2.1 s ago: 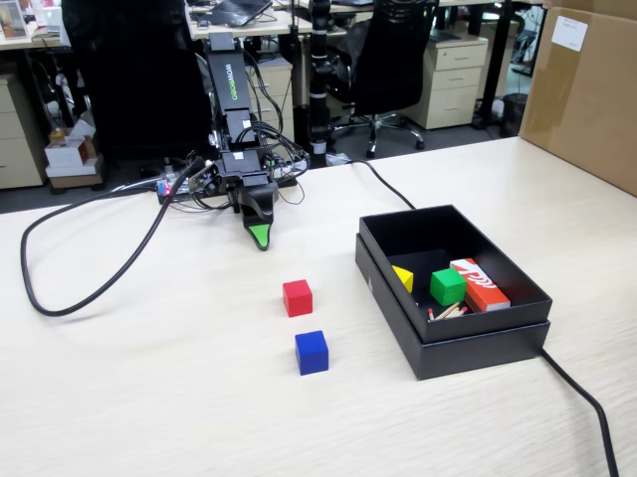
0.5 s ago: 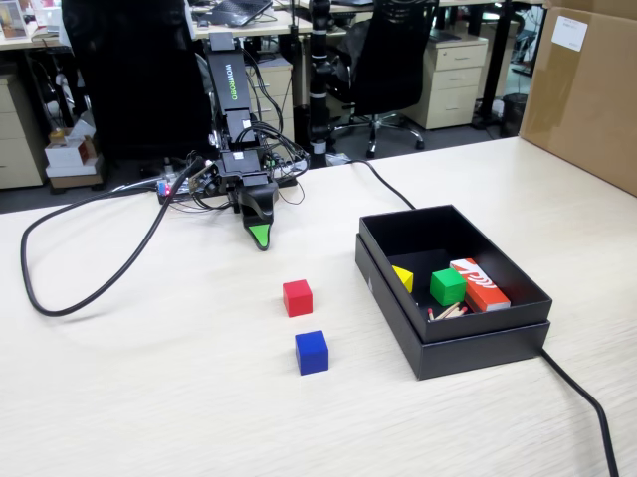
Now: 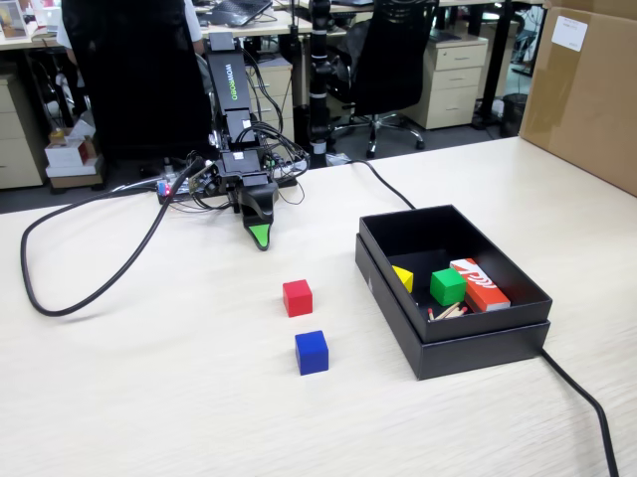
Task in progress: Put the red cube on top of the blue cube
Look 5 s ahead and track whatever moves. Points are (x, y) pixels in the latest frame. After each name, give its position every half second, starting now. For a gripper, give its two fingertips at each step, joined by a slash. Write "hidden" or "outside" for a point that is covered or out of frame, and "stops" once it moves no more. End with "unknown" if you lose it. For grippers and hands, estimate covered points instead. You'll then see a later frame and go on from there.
red cube: (298, 298) (298, 298) (298, 298) (298, 298) (298, 298) (298, 298) (298, 298) (298, 298) (297, 298) (296, 296) (299, 282)
black robot gripper: (264, 248)/(269, 223) (267, 248)/(272, 223) (266, 247)/(272, 225) (274, 234)/(285, 223) (283, 221)/(297, 220) (290, 236)/(308, 249) (293, 267)/(313, 291) (289, 283)/(307, 308) (292, 291)/(306, 318) (293, 292)/(303, 316) (297, 280)/(305, 301)

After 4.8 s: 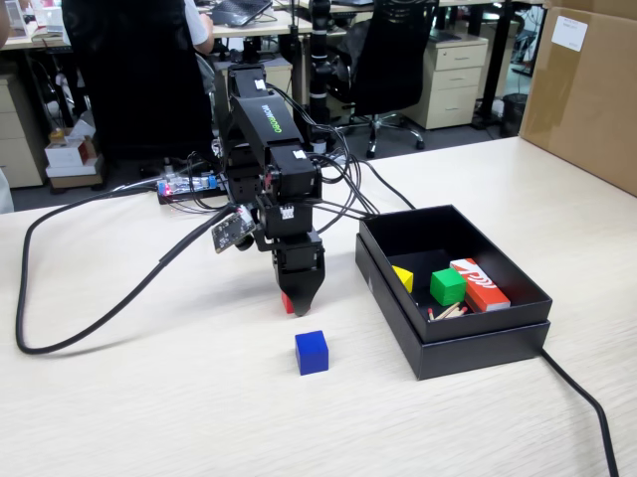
red cube: (296, 295) (305, 262) (305, 295) (307, 313) (309, 321) (311, 329) stops
black robot gripper: (294, 293)/(301, 315) (303, 261)/(311, 280) (303, 294)/(311, 314) (305, 311)/(314, 331) (307, 318)/(319, 337) (309, 325)/(323, 343) (298, 292)/(311, 299) (284, 249)/(293, 242) (276, 227)/(282, 210) (276, 236)/(282, 215) (276, 245)/(282, 219)

